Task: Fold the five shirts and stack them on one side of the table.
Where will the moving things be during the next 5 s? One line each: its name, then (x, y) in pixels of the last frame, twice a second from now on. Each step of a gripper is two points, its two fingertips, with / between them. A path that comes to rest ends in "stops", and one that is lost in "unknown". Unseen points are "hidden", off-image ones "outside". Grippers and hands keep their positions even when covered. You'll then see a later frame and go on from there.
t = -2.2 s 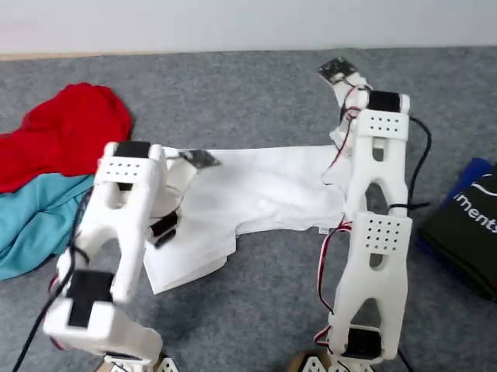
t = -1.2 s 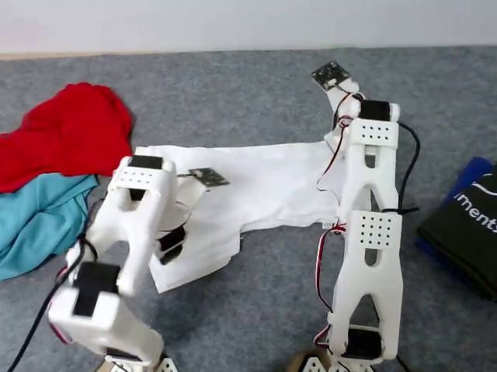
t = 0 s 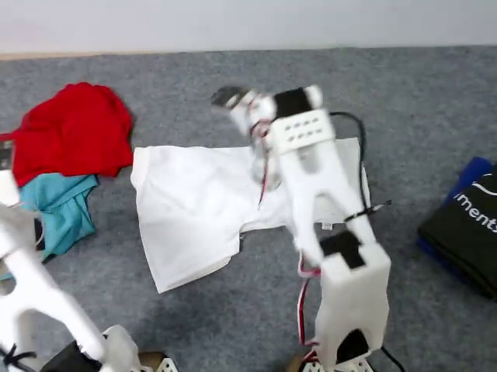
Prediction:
white shirt: (239, 198) (239, 198) (239, 198) (239, 198) (242, 196) (245, 194) (247, 192) (247, 192) (247, 192) (249, 190) (251, 188)
left gripper: (33, 239)/(40, 239) (38, 260)/(46, 260) (36, 263)/(43, 263) (34, 265)/(42, 264) (34, 265)/(42, 264) (34, 265)/(42, 264) (34, 265)/(42, 265) (36, 267)/(43, 266) (36, 267)/(44, 266) (36, 267)/(44, 267) (41, 265)/(48, 264)
right gripper: (266, 184)/(273, 178) (196, 260)/(200, 249) (180, 288)/(186, 269) (180, 279)/(183, 274) (178, 253)/(181, 248) (175, 226)/(179, 222) (185, 197)/(189, 192) (203, 179)/(210, 170) (184, 199)/(190, 191) (190, 208)/(195, 201) (210, 201)/(215, 196)

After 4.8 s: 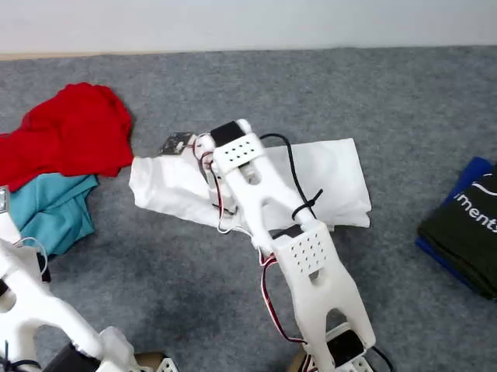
white shirt: (252, 188) (250, 188) (249, 191) (248, 191) (248, 191) (248, 191) (248, 191) (258, 191) (289, 191) (255, 191) (238, 191)
left gripper: (36, 267)/(44, 267) (47, 260)/(54, 260) (47, 260)/(54, 260) (38, 265)/(46, 264) (27, 271)/(35, 270) (23, 274)/(31, 272) (23, 274)/(31, 272) (23, 274)/(31, 272) (24, 273)/(32, 272) (26, 271)/(34, 270) (27, 270)/(35, 269)
right gripper: (216, 203)/(221, 198) (200, 199)/(206, 194) (184, 200)/(190, 194) (203, 179)/(209, 174) (274, 160)/(284, 158) (325, 168)/(339, 167) (329, 181)/(350, 181) (347, 182)/(354, 182) (366, 176)/(373, 177) (269, 174)/(275, 171) (209, 177)/(215, 174)

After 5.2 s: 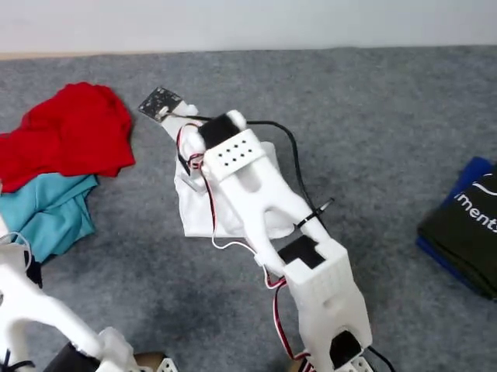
left gripper: (27, 270)/(35, 269) (29, 270)/(36, 269) (33, 272)/(41, 270) (39, 267)/(47, 266) (34, 264)/(42, 263) (33, 263)/(41, 262) (33, 263)/(41, 262) (31, 262)/(39, 260) (29, 259)/(37, 257) (26, 257)/(34, 255) (47, 234)/(55, 233)
right gripper: (196, 181)/(201, 177) (178, 186)/(183, 181) (214, 175)/(227, 166) (259, 209)/(269, 203) (262, 212)/(269, 207) (266, 156)/(272, 152) (287, 156)/(293, 152) (286, 176)/(293, 172) (280, 202)/(287, 198) (274, 227)/(281, 223) (266, 204)/(273, 199)

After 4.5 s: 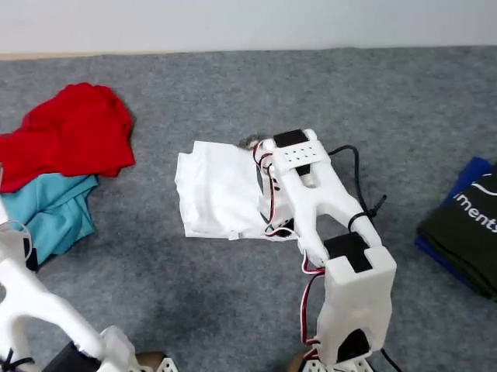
white shirt: (238, 191) (238, 191) (235, 194) (231, 198) (231, 199) (231, 199) (231, 199) (257, 196) (291, 191) (311, 187) (311, 184)
left gripper: (26, 257)/(34, 255) (47, 234)/(55, 233) (49, 231)/(57, 230) (38, 241)/(46, 240) (35, 242)/(43, 241) (36, 243)/(44, 242) (40, 246)/(48, 245) stops
right gripper: (274, 227)/(281, 223) (266, 204)/(273, 199) (241, 207)/(247, 202) (203, 228)/(209, 222) (218, 218)/(226, 213) (239, 202)/(252, 197) (243, 207)/(252, 204) (276, 199)/(283, 195) (316, 185)/(321, 182) (340, 173)/(348, 168) (342, 157)/(354, 156)

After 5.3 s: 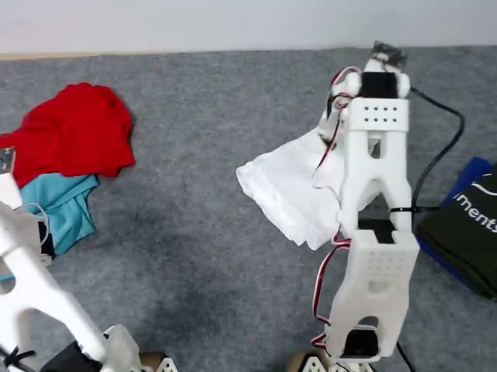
white shirt: (311, 184) (308, 181) (306, 179) (305, 180) (301, 181) (299, 179) (317, 177) (363, 175) (410, 173) (451, 179) (466, 201)
right gripper: (342, 143)/(356, 150) (300, 167)/(316, 172) (274, 181)/(294, 188) (285, 177)/(310, 192) (306, 176)/(329, 197) (312, 178)/(327, 191) (334, 175)/(340, 180) (379, 168)/(385, 173) (424, 162)/(430, 167) (466, 166)/(472, 171) (480, 195)/(485, 200)

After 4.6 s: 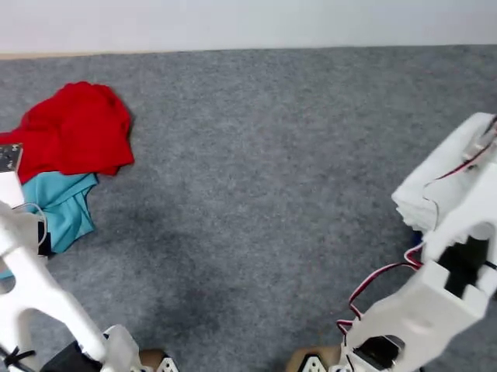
white shirt: (458, 182) (468, 205) (474, 220) (474, 221) (474, 223) (475, 224) (476, 228) (473, 227) stops
left gripper: (39, 243)/(47, 243) (39, 243)/(47, 243) (39, 243)/(47, 243) (39, 243)/(47, 243) (39, 243)/(47, 243) (39, 243)/(47, 243) (39, 243)/(47, 243) (39, 243)/(47, 243) (39, 243)/(47, 243) (32, 238)/(39, 237) (25, 232)/(32, 232)
right gripper: (474, 170)/(479, 175) (482, 201)/(487, 206) (487, 219)/(492, 225) (487, 221)/(493, 228) (487, 224)/(494, 234) (489, 235)/(495, 248) outside outside (461, 202)/(476, 212) (445, 188)/(459, 196) (428, 174)/(442, 181)

